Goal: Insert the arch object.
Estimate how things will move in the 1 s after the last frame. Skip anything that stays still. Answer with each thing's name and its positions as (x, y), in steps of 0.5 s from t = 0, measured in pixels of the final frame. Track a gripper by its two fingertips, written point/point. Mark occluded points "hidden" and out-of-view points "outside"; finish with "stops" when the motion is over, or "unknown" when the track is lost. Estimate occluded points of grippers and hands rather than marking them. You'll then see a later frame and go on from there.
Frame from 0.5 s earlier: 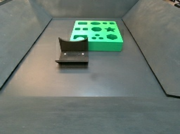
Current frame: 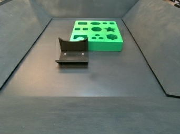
green arch peg: hidden (82, 7) (78, 24)
robot gripper: outside (73, 10)/(91, 10) (70, 25)/(86, 25)

